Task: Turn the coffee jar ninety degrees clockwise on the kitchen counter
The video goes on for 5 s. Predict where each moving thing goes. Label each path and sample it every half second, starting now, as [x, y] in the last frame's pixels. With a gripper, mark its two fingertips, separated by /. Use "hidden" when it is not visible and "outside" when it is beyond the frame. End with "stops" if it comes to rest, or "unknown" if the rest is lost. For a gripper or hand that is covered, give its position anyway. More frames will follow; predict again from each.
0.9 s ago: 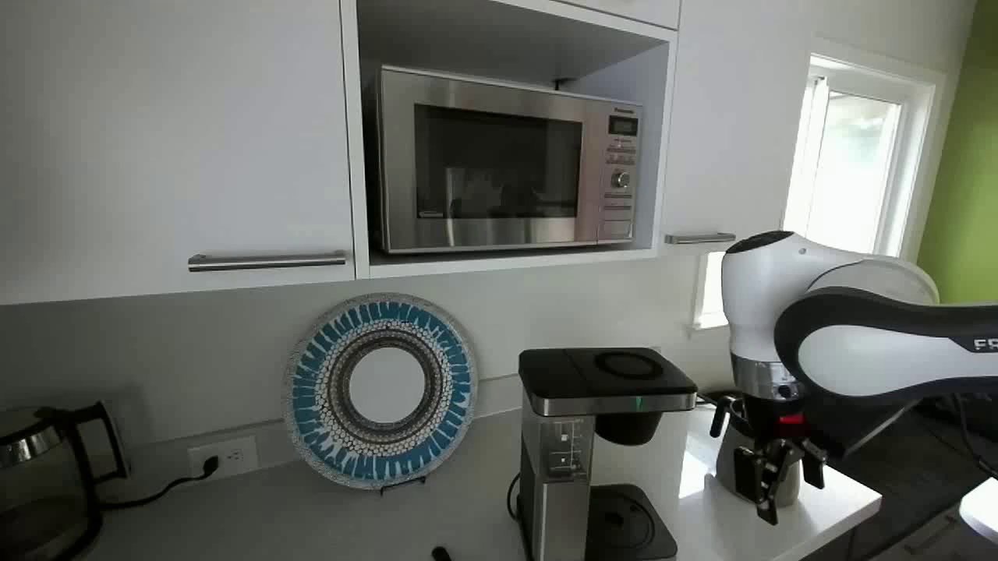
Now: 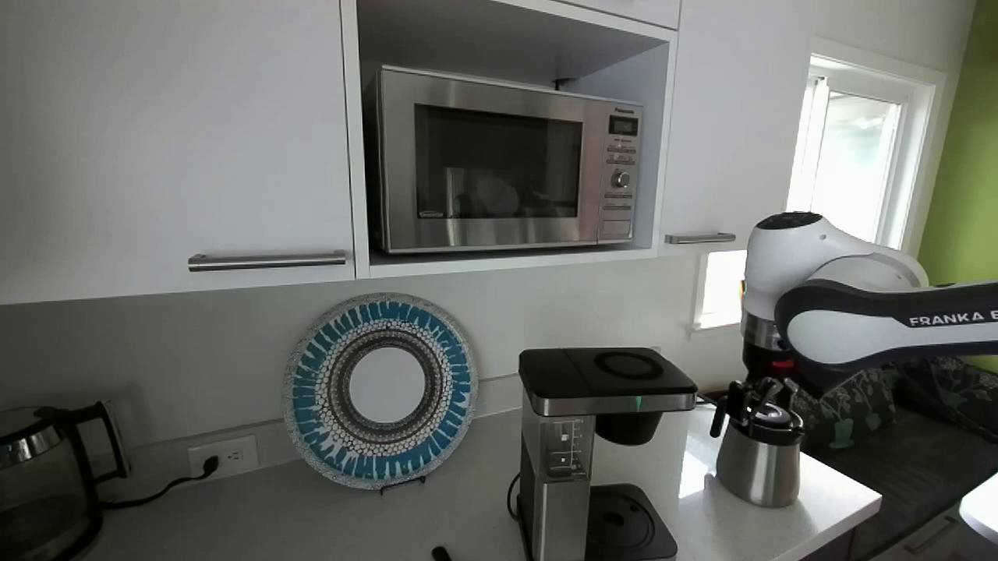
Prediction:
gripper: [783, 407]/[747, 431] [766, 386]/[735, 400] [761, 385]/[731, 398] [762, 379]/[731, 392] [758, 375]/[727, 385] [753, 375]/[722, 382] [753, 388]/[721, 393] [745, 395]/[716, 401] [735, 405]/[722, 408] [734, 404]/[724, 406] [744, 405]/[731, 405]

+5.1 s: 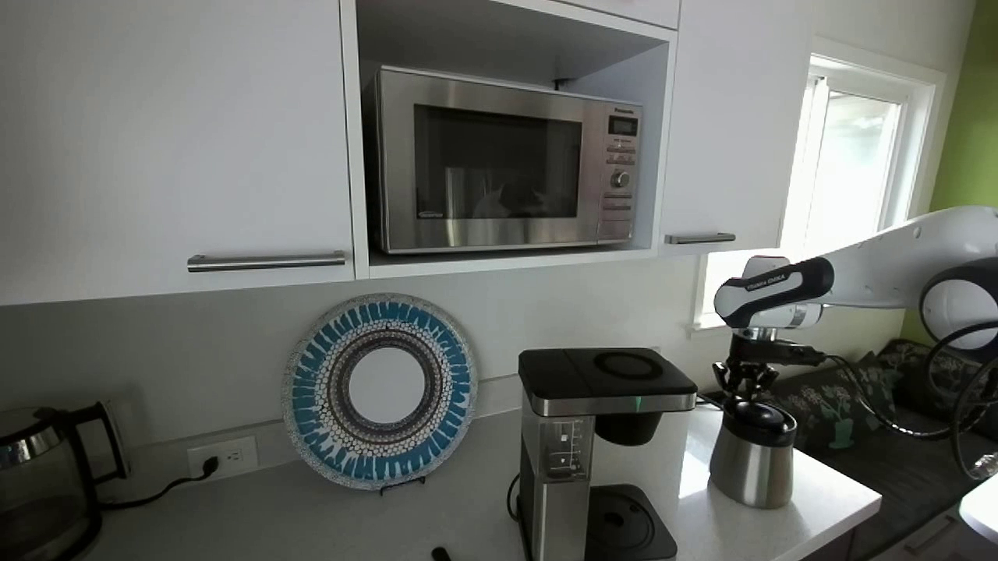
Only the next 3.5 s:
gripper: [746, 405]/[733, 405] [764, 407]/[748, 404] [778, 407]/[763, 403] [784, 411]/[769, 406] [789, 411]/[766, 401] [807, 391]/[762, 378] [821, 381]/[773, 377] [820, 367]/[780, 371]

